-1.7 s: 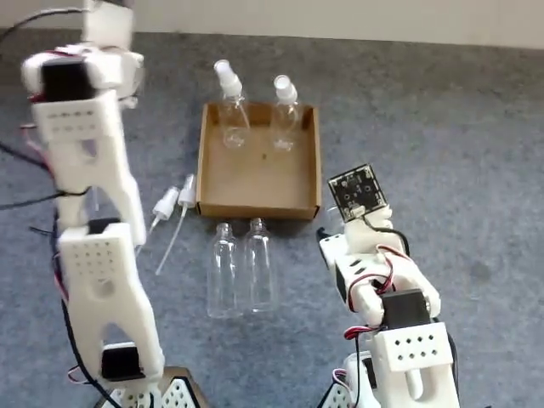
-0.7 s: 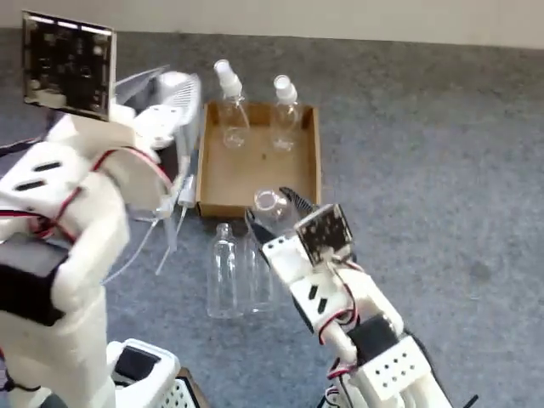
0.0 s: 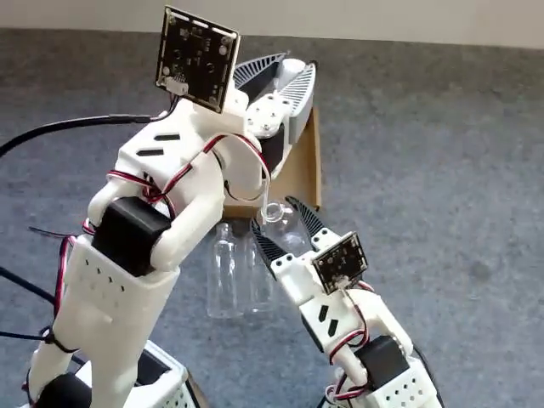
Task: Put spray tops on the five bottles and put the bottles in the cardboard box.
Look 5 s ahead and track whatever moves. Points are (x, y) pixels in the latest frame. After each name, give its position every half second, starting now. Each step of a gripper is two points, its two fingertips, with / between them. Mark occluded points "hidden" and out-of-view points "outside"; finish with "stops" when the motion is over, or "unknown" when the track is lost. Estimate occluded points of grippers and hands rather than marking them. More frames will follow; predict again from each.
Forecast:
clear plastic bottle: (286, 231) (285, 231) (292, 229) (298, 227) (300, 227) (301, 226) (302, 223) (303, 221) (327, 196) (246, 177) (240, 165)
white spray top with tube: (282, 115) (288, 111) (286, 143) (291, 178) (293, 197) (294, 199) (296, 195) (298, 192) (323, 161) (226, 143) (226, 131)
left gripper: (287, 54)/(314, 63) (293, 55)/(321, 64) (284, 96)/(310, 107) (287, 140)/(312, 151) (293, 160)/(318, 172) (285, 160)/(310, 173) (272, 157)/(297, 168) (258, 153)/(284, 162) (181, 167)/(207, 171) (148, 188)/(173, 189) (131, 187)/(156, 186)
right gripper: (252, 219)/(287, 197) (252, 219)/(287, 197) (258, 218)/(294, 196) (265, 218)/(301, 195) (267, 218)/(305, 195) (270, 215)/(307, 193) (272, 211)/(310, 191) (275, 207)/(314, 189) (298, 180)/(338, 166) (224, 174)/(257, 158) (217, 157)/(250, 141)

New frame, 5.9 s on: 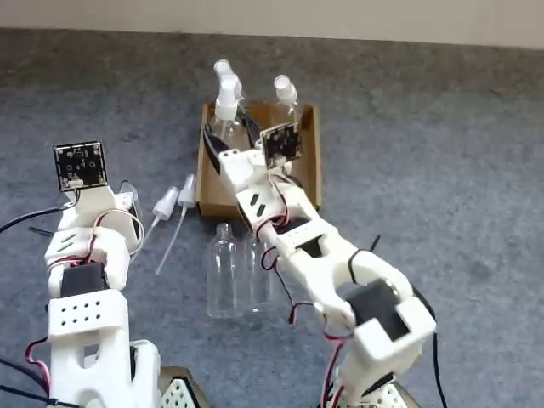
white spray top with tube: (227, 109) (225, 119) (222, 115) (220, 118) stops
right gripper: (206, 126)/(239, 111) (206, 133)/(238, 119) (202, 127)/(235, 115) (202, 130)/(233, 117) (201, 129)/(231, 115) (200, 130)/(230, 116) (199, 131)/(230, 117) (199, 132)/(230, 118) (200, 132)/(232, 118) stops

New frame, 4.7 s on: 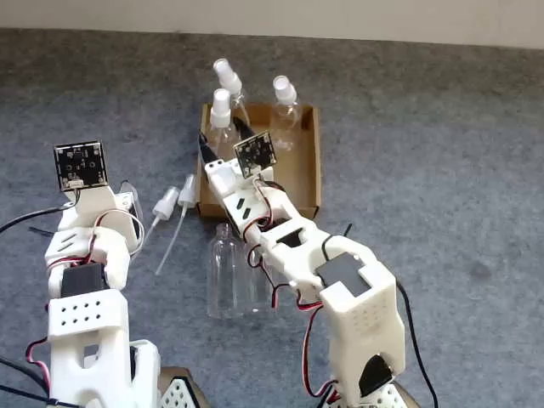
clear plastic bottle: (260, 269) (260, 269) (260, 269) (260, 269) (260, 269) (260, 269) (263, 271) (287, 290) hidden hidden hidden
left gripper: (100, 184)/(126, 182) (100, 184)/(126, 182) (100, 184)/(126, 182) (100, 184)/(126, 182) (100, 184)/(126, 182) (100, 184)/(126, 182) (100, 184)/(126, 182) (100, 184)/(126, 182) (100, 184)/(126, 182) (109, 195)/(134, 193) (118, 206)/(143, 205)
right gripper: (201, 133)/(235, 118) (201, 133)/(235, 118) (201, 134)/(243, 117) (199, 123)/(247, 103) (214, 156)/(257, 137) (241, 224)/(274, 209) (248, 267)/(278, 256) (270, 275)/(300, 267) (354, 256)/(384, 253) (393, 247)/(422, 249) (414, 240)/(443, 246)

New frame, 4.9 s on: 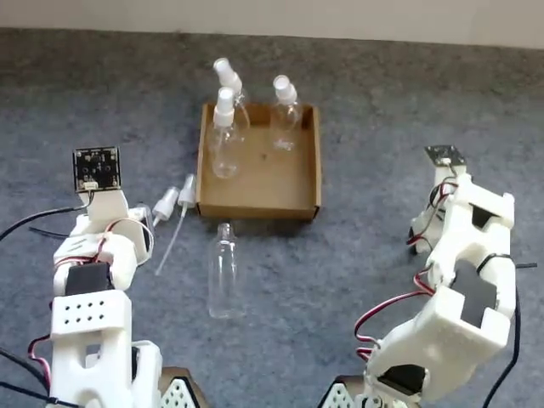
clear plastic bottle: hidden hidden hidden hidden hidden hidden (389, 234) (354, 270) (338, 251) (297, 224) (272, 229)
white spray top with tube: (154, 223) (154, 223) (154, 223) (154, 223) (154, 223) (154, 223) (154, 223) (156, 223) (124, 210) (99, 164) (199, 115)
left gripper: (118, 206)/(143, 205) (118, 206)/(143, 205) (118, 206)/(143, 205) (118, 206)/(143, 205) (118, 206)/(143, 205) (120, 207)/(144, 207) (145, 198)/(166, 205) (155, 197)/(174, 204) (127, 186)/(141, 190) (96, 131)/(122, 135) (193, 71)/(232, 80)
right gripper: (413, 242)/(442, 248) (415, 239)/(444, 245) (414, 243)/(443, 249) (413, 247)/(442, 252) (405, 247)/(434, 252) (414, 192)/(445, 198) (355, 217)/(389, 207) (329, 270)/(361, 254) (312, 253)/(345, 237) (272, 227)/(307, 208) (244, 227)/(283, 205)

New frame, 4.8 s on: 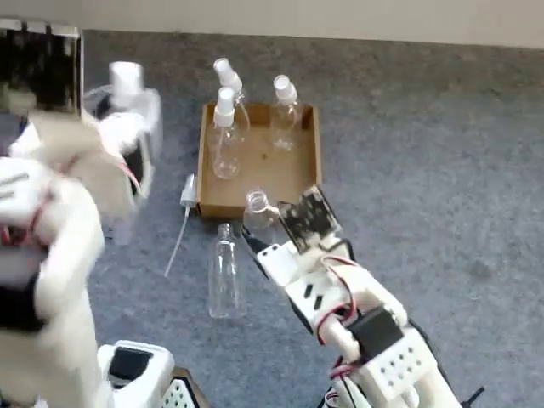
clear plastic bottle: (268, 228) (275, 231) (278, 230) (287, 225) (283, 229) stops
white spray top with tube: (124, 123) (279, 110) (300, 127) (288, 133) (297, 126) (317, 117) (325, 129) (306, 134) (291, 143) (286, 136) (281, 156)
left gripper: (115, 87)/(155, 92) (277, 62)/(316, 74) (300, 85)/(334, 99) (281, 89)/(319, 103) (295, 82)/(330, 97) (322, 70)/(356, 87) (331, 85)/(366, 102) (307, 88)/(343, 104) (286, 102)/(323, 119) (277, 88)/(320, 105) (270, 116)/(309, 132)
right gripper: (242, 227)/(280, 204) (246, 227)/(287, 206) (249, 227)/(291, 206) (260, 224)/(304, 203) (255, 227)/(299, 206) (254, 225)/(297, 204) stops

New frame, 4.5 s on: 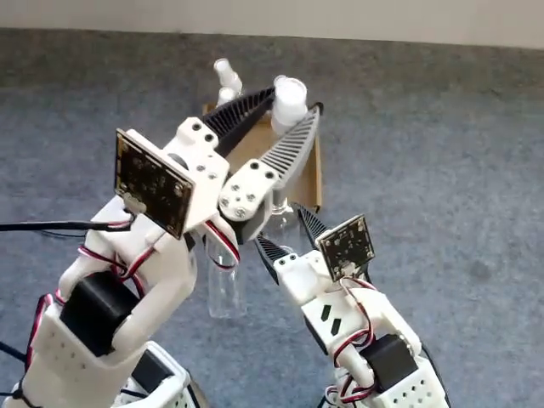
clear plastic bottle: (280, 231) (279, 231) (279, 231) (280, 231) (280, 231) (280, 231) (282, 230) (281, 226) (235, 224) (233, 235) (228, 243)
white spray top with tube: (286, 136) (281, 156) (276, 176) (272, 199) (274, 200) (276, 201) (279, 200) (274, 192) (218, 193) (216, 204) (212, 211)
left gripper: (277, 88)/(320, 105) (270, 116)/(309, 132) (264, 144)/(298, 159) (259, 156)/(296, 174) (235, 147)/(262, 156) (247, 151)/(272, 159) (246, 160)/(271, 167) (172, 173)/(199, 179) (147, 177)/(170, 178) (156, 176)/(178, 177) (164, 174)/(188, 177)
right gripper: (254, 226)/(293, 203) (254, 227)/(293, 204) (253, 228)/(293, 204) (253, 226)/(293, 203) (253, 224)/(293, 203) (253, 224)/(293, 204) (255, 223)/(297, 203) (253, 215)/(299, 198) (207, 223)/(244, 192) (207, 235)/(242, 203) (199, 242)/(235, 212)

